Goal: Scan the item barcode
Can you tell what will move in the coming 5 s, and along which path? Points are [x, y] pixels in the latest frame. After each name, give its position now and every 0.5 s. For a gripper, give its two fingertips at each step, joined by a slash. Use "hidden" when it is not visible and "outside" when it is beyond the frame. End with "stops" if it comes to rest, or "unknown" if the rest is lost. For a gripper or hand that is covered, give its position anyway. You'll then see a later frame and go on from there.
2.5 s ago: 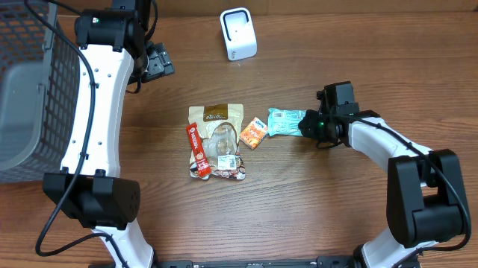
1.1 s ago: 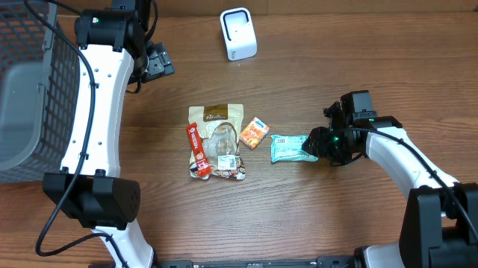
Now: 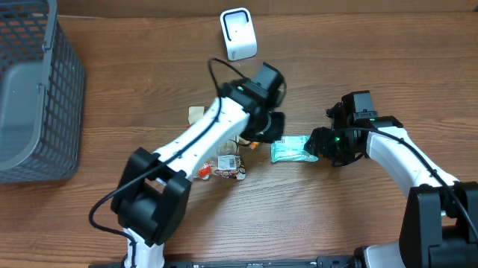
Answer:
teal wipes packet: [294, 148] [294, 148] [294, 148] [294, 148] [294, 148] [297, 144] [297, 139] [298, 135] [313, 58] [275, 16] [252, 9]
robot's left gripper: [275, 137]/[275, 137] [286, 144]/[286, 144] [284, 131]/[284, 131] [277, 143]/[277, 143] [278, 143]/[278, 143] [260, 119]/[260, 119] [153, 95]/[156, 93] [129, 104]/[166, 87] stops
robot's right gripper: [306, 148]/[323, 152] [304, 147]/[321, 151] [303, 146]/[321, 151] [303, 145]/[321, 150] [300, 150]/[306, 152] [306, 144]/[307, 144] [306, 138]/[308, 138] [307, 137]/[308, 137] [326, 63]/[327, 63] [280, 20]/[281, 20] [257, 14]/[258, 13]

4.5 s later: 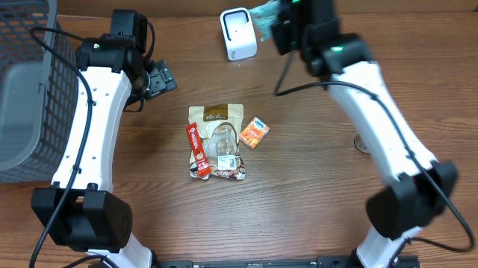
teal wipes packet: [275, 16] [252, 9] [249, 7] [246, 11] [244, 15] [332, 95] [340, 106] [343, 113] stops
robot's right gripper: [280, 20]/[281, 20] [257, 14]/[258, 13] [254, 5]/[254, 4] [244, 26]/[244, 25] [250, 27]/[251, 26] [324, 68]/[325, 68] [345, 107]/[346, 107] [346, 106]/[364, 106] [279, 115]/[293, 120] [261, 132]/[268, 136] [259, 134]/[266, 138]

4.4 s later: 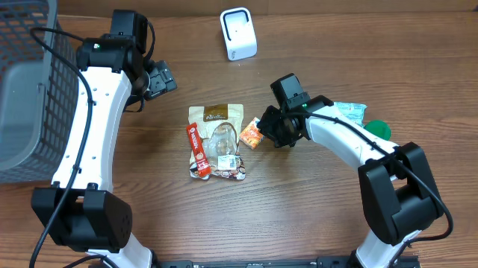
small orange pack: [254, 132] [253, 133] [251, 134] [250, 134] [251, 134] [251, 134] [255, 135] [269, 136] [286, 137] [302, 138] [304, 141]
robot's right gripper: [261, 131]/[268, 135] [259, 134]/[266, 138] [257, 133]/[264, 137] [253, 136]/[260, 140] [255, 134]/[264, 138] [254, 133]/[262, 136] [259, 137]/[259, 137] [303, 124]/[303, 124] [310, 127]/[310, 127] [303, 139]/[303, 138] [304, 143]/[304, 142]

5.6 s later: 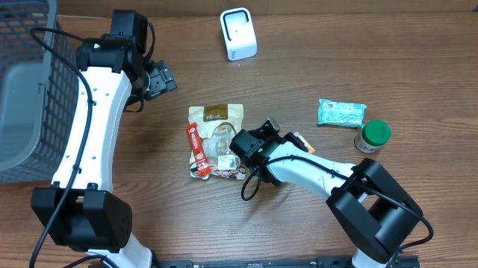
robot's right gripper: [299, 148]/[302, 145] [292, 153]/[306, 140] [293, 152]/[312, 143] [291, 153]/[306, 147] [292, 148]/[299, 145] [282, 136]/[301, 131] [221, 116]/[234, 112] [186, 149]/[199, 140] [190, 154]/[202, 147] [195, 154]/[200, 151] [214, 147]/[214, 147]

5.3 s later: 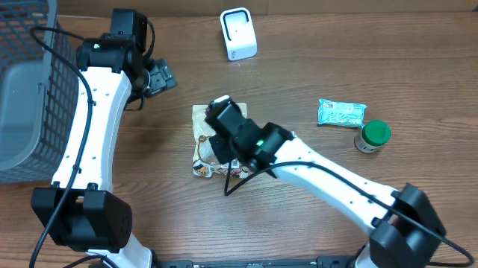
red stick sachet: hidden [225, 124] [225, 115] [220, 111] [209, 110] [184, 116] hidden hidden hidden [197, 138] [197, 138]
robot's left gripper: [129, 101]/[165, 83] [168, 95]/[188, 84] [204, 95]/[220, 89] [216, 92]/[217, 92] [219, 86]/[219, 86] [179, 101]/[179, 101] [212, 119]/[212, 119] [219, 128]/[219, 128] [217, 131]/[231, 136] [180, 102]/[195, 99] [126, 110]/[160, 94]
robot's right gripper: [224, 139]/[224, 139] [233, 131]/[233, 131] [224, 115]/[224, 115] [224, 112]/[226, 112] [230, 111]/[236, 107] [257, 117]/[276, 115] [306, 110]/[329, 111] [321, 108]/[345, 111] [320, 108]/[345, 112] [291, 108]/[313, 110] [205, 143]/[221, 127]

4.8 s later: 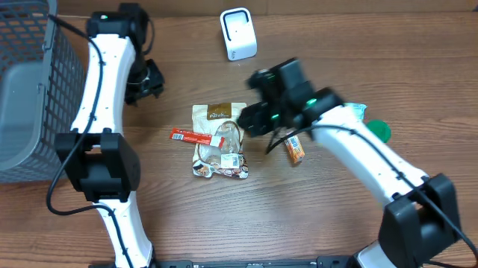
red stick sachet: [197, 138] [197, 138] [197, 138] [197, 138] [198, 135] [223, 129] [229, 129] [229, 114] [232, 109] [233, 109] [231, 100]
robot's left gripper: [140, 105]/[155, 98] [126, 109]/[160, 93] [126, 109]/[160, 93] [126, 109]/[160, 93] [126, 109]/[160, 93] [126, 109]/[160, 93] [126, 109]/[160, 93] [126, 109]/[160, 93] [126, 109]/[160, 93] [149, 108]/[179, 86] [213, 82]/[221, 77]
robot's right gripper: [234, 126]/[253, 115] [203, 134]/[215, 120] [207, 145]/[216, 133] [207, 145]/[216, 134] [212, 143]/[213, 142] [236, 138]/[236, 137] [237, 141]/[238, 141] [240, 132]/[240, 132] [245, 123]/[246, 122] [243, 125]/[243, 125] [237, 111]/[238, 111]

